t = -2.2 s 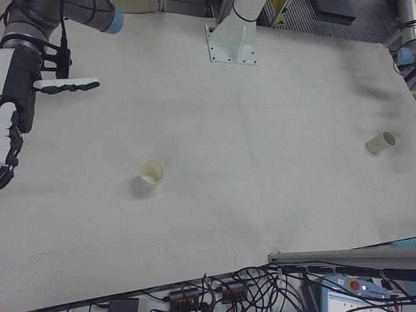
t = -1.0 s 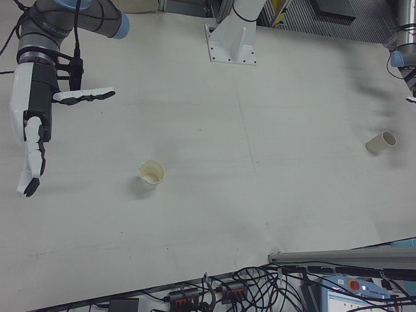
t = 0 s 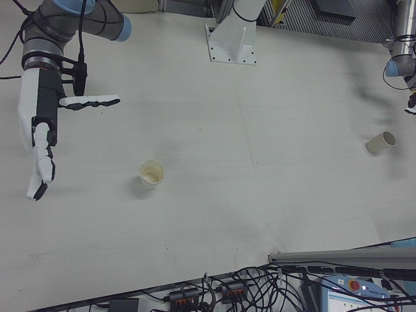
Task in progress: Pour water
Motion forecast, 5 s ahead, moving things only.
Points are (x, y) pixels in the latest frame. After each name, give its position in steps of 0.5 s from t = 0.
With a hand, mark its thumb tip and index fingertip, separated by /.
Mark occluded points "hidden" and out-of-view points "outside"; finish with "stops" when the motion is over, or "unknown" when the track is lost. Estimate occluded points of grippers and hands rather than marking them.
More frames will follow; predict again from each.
beige paper cup: (381, 142) (381, 142) (381, 142) (381, 142) (381, 142) (381, 142) (381, 141) (381, 140) (381, 139) (385, 137) (389, 136)
left robot hand: (120, 100)/(49, 181) (122, 99)/(54, 180) (124, 98)/(58, 179) (127, 97)/(62, 178) (128, 98)/(65, 179) stops
right robot hand: (405, 110)/(415, 146) (397, 112)/(413, 150) (390, 114)/(409, 154) (382, 116)/(406, 158) (378, 120)/(402, 161) (374, 124)/(398, 164) (373, 127)/(393, 162) (373, 130)/(386, 156) (373, 133)/(380, 150) (374, 134)/(380, 147) (376, 135)/(383, 146)

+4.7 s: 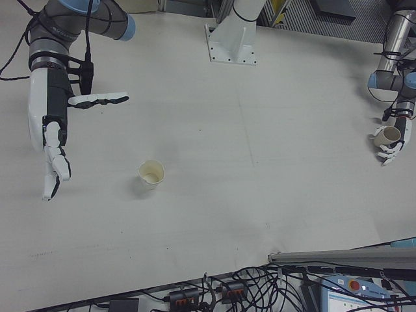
beige paper cup: (387, 136) (391, 136) (396, 135) (401, 134) (406, 132) (408, 131) stops
left robot hand: (129, 97)/(67, 179) (129, 97)/(68, 179) (135, 106)/(81, 183) (145, 120)/(100, 189) (155, 134)/(120, 196) (157, 142)/(126, 199) (154, 147)/(125, 200) (152, 153)/(124, 201) (154, 158)/(126, 206) (157, 160)/(130, 208) (161, 159)/(136, 207)
right robot hand: (374, 135)/(380, 146) (378, 135)/(384, 146) (384, 133)/(390, 145) (389, 131)/(397, 143) (395, 129)/(403, 141) (397, 128)/(406, 140) (398, 127)/(406, 139) stops

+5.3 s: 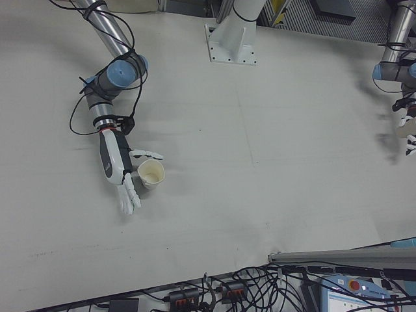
cream paper cup: (151, 174) (151, 174) (152, 173) (152, 170) (152, 166) (155, 163) (173, 152) (191, 140) (219, 124) (259, 102) (280, 90)
beige paper cup: (410, 128) (410, 128) (410, 128) (410, 128) (410, 128) (410, 128) (386, 130) (362, 132) (347, 133) hidden hidden
left robot hand: (163, 158)/(139, 207) (166, 160)/(147, 206) (168, 161)/(154, 203) (168, 158)/(155, 189) (168, 155)/(157, 176) (173, 152)/(162, 171) (191, 140)/(181, 162) (211, 128)/(200, 153) (240, 112)/(233, 139) (282, 93)/(285, 118) (304, 84)/(311, 104)
right robot hand: (399, 125)/(408, 136) (399, 125)/(408, 136) (399, 125)/(408, 136) (399, 125)/(408, 136) (400, 125)/(408, 136) (400, 125)/(408, 136) (375, 126)/(381, 137) (349, 126)/(354, 139) (319, 123)/(322, 136) (284, 115)/(284, 128) (268, 109)/(267, 122)

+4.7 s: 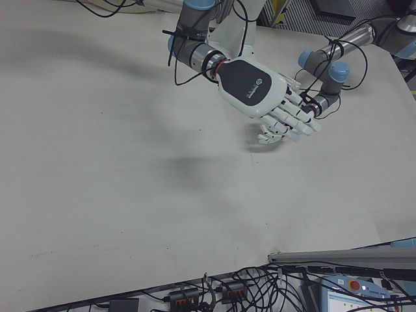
cream paper cup: (276, 92) (283, 87) (287, 84) hidden (266, 97) (217, 109) (170, 120) (162, 124) (155, 127) stops
beige paper cup: hidden hidden (276, 111) (281, 113) (308, 126) (362, 134) (415, 142) (411, 143) (407, 145) (405, 151) (403, 158)
left robot hand: (300, 85)/(307, 109) (307, 83)/(315, 100) (311, 81)/(322, 94) (307, 82)/(319, 96) (288, 89)/(291, 109) (240, 104)/(236, 120) (193, 118)/(181, 130) (186, 121)/(174, 134) (179, 124)/(168, 138) stops
right robot hand: (269, 112)/(268, 125) (267, 108)/(266, 120) (265, 105)/(263, 117) (269, 108)/(267, 119) (296, 121)/(296, 134) (352, 128)/(357, 142) (407, 135)/(415, 150) (401, 139)/(410, 152) (395, 144)/(405, 155) (392, 142)/(406, 161) (390, 138)/(411, 168)

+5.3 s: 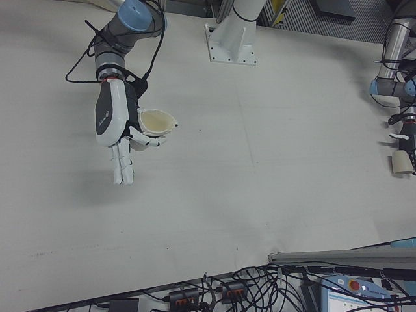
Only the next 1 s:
cream paper cup: (153, 127) (148, 134) (143, 140)
beige paper cup: (402, 162) (400, 166) (397, 169)
left robot hand: (177, 124)/(166, 139) (171, 129)/(160, 146) (165, 134)/(154, 154)
right robot hand: (389, 135)/(414, 173) (393, 132)/(414, 170) (397, 128)/(414, 167)

